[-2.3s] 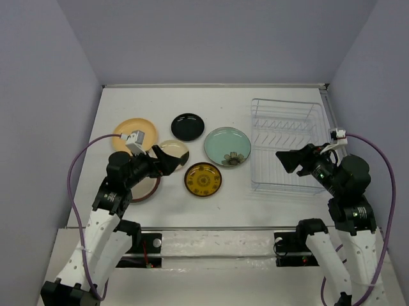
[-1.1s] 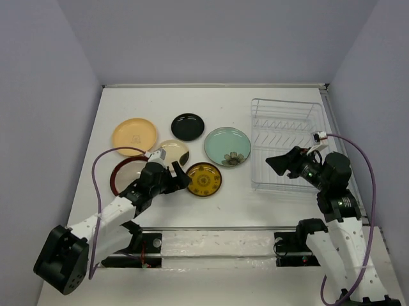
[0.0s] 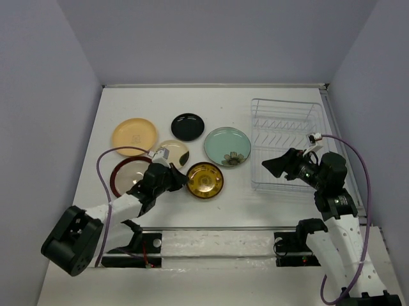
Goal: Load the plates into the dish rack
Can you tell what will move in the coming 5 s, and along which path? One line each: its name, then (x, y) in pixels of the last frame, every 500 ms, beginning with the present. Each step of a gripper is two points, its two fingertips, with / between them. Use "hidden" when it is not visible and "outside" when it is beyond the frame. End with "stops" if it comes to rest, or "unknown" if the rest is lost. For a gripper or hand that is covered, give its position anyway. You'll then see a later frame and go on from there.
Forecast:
yellow patterned plate with brown rim: (205, 180) (209, 173) (213, 170) (217, 172) hidden hidden (316, 121) (316, 120) hidden (309, 129) (309, 129)
robot's left gripper: (188, 177)/(188, 177) (187, 161)/(187, 161) (194, 164)/(194, 164) (195, 163)/(202, 165) (173, 156)/(190, 166) (171, 160)/(187, 170) (173, 162)/(189, 173) (174, 161)/(190, 172) (175, 162)/(191, 172) (175, 162)/(192, 172) (181, 164)/(198, 169)
robot's right gripper: (262, 162)/(272, 162) (249, 169)/(256, 166) (231, 174)/(237, 170) (230, 167)/(230, 167) (287, 119)/(287, 119) (329, 128)/(329, 128) (332, 122)/(332, 122) (325, 123)/(325, 123) (337, 119)/(337, 119) (320, 126)/(320, 126) (307, 107)/(327, 113)

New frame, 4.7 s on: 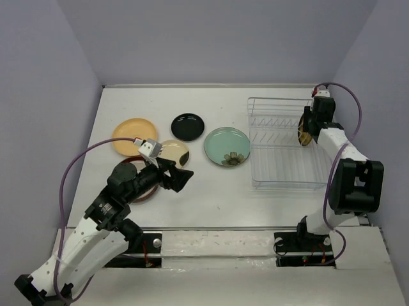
green flower plate: (228, 147) (228, 147) (228, 147) (228, 146) (229, 147) (217, 149) (208, 149) (213, 149) (226, 142) (272, 99) (313, 95)
robot's left gripper: (176, 162)/(193, 171) (183, 162)/(200, 164) (189, 153)/(207, 149) (201, 149)/(216, 145) (210, 144)/(210, 144) (194, 150)/(195, 149) (180, 143)/(180, 143) (188, 140)/(188, 140) (175, 132)/(192, 134) (158, 155)/(178, 159) (156, 156)/(175, 164)
robot's right gripper: (310, 126)/(320, 126) (304, 100)/(323, 108) (266, 142)/(280, 145) (261, 151)/(271, 152) (260, 153)/(269, 153) (252, 157)/(262, 157) (235, 153)/(244, 151) (228, 153)/(236, 150) (229, 158)/(229, 157) (288, 106)/(289, 107) (328, 94)/(330, 94)

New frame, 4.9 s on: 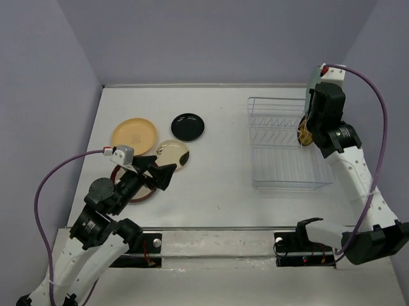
green flower plate: (313, 94) (313, 98) (309, 109) (306, 121) stops
small cream plate: (173, 155) (173, 155) (173, 155) (173, 155) (173, 155) (173, 155) (173, 155) (182, 152) (265, 110) hidden (293, 125)
robot's right gripper: (325, 100)/(328, 100) (326, 99)/(328, 99) (320, 112)/(322, 112) (310, 116)/(323, 117) (284, 90)/(301, 93) (197, 140)/(204, 141) (181, 156)/(186, 158) (195, 158)/(195, 158) (274, 103)/(274, 103) (314, 112)/(314, 112) (309, 120)/(309, 120)

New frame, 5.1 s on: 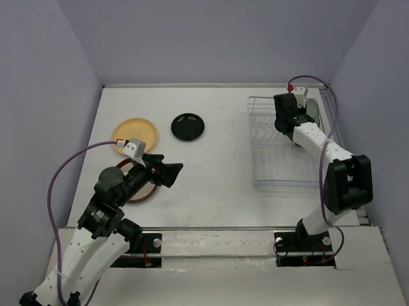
small black plate: (188, 127) (188, 127) (188, 127) (188, 127) (188, 127) (190, 132) (193, 138) (198, 148) (227, 142) (287, 115) (297, 117)
robot's left gripper: (164, 155)/(182, 163) (169, 158)/(187, 162) (170, 159)/(188, 155) (168, 141)/(184, 135) (172, 136)/(183, 130) (178, 128)/(178, 128) (176, 141)/(176, 141) (179, 151)/(179, 151) (177, 153)/(189, 153) (154, 145)/(172, 152) (154, 151)/(173, 158)
robot's right gripper: (306, 123)/(306, 123) (294, 116)/(312, 120) (241, 143)/(255, 142) (236, 151)/(248, 147) (234, 160)/(245, 156) (228, 164)/(240, 160) (203, 162)/(218, 154) (206, 157)/(219, 150) (216, 147)/(216, 147) (293, 115)/(294, 115) (305, 122)/(306, 122)

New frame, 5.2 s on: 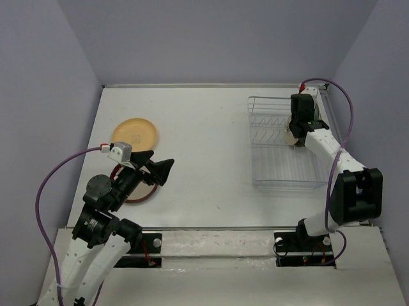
small black plate: (298, 119) (297, 119) (291, 123) (288, 128) (288, 128) (288, 128) (288, 128) (288, 128) (288, 128) hidden (288, 128)
light orange plate: (135, 136) (135, 136) (135, 136) (135, 136) (135, 136) (135, 136) (136, 131) (140, 118) (170, 121) (194, 144) (211, 139)
robot's left gripper: (154, 151)/(173, 158) (153, 150)/(173, 156) (154, 150)/(173, 156) (151, 148)/(171, 151) (149, 147)/(167, 142) (118, 147)/(132, 135) (110, 153)/(122, 144) (118, 138)/(118, 138) (159, 115)/(159, 115) (167, 139)/(167, 139) (170, 145)/(170, 145)
robot's right gripper: (304, 122)/(305, 122) (306, 112)/(307, 112) (296, 122)/(299, 122) (278, 111)/(295, 115) (232, 144)/(243, 143) (230, 146)/(238, 143) (228, 148)/(236, 145) (226, 150)/(235, 147) (223, 143)/(231, 138) (220, 139)/(230, 133) (205, 153)/(211, 150)

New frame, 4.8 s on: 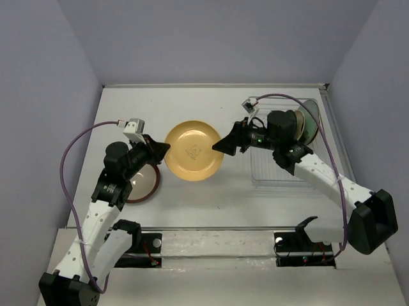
light orange plate: (194, 150) (231, 126) (277, 103) (286, 110) (284, 117) (283, 120) stops
beige plate with dark red rim: (135, 180) (135, 180) (135, 180) (135, 180) (135, 180) (135, 180) (135, 180) (135, 180) (139, 178) (160, 168) (191, 141)
robot's left gripper: (169, 144)/(169, 144) (161, 143)/(179, 147) (166, 146)/(183, 153) (169, 148)/(186, 156) (168, 148)/(186, 156) (167, 147)/(184, 154) (148, 143)/(168, 144) (116, 142)/(137, 134) (120, 141)/(140, 134) (127, 138)/(148, 133) (150, 138)/(167, 137)
robot's right gripper: (212, 147)/(219, 142) (212, 146)/(213, 145) (286, 108)/(288, 108) (297, 110)/(300, 110) (293, 115)/(296, 116) (281, 117)/(299, 120) (225, 122)/(241, 121) (164, 163)/(172, 162) (154, 174)/(157, 175) (173, 169)/(173, 169) (223, 126)/(223, 126)

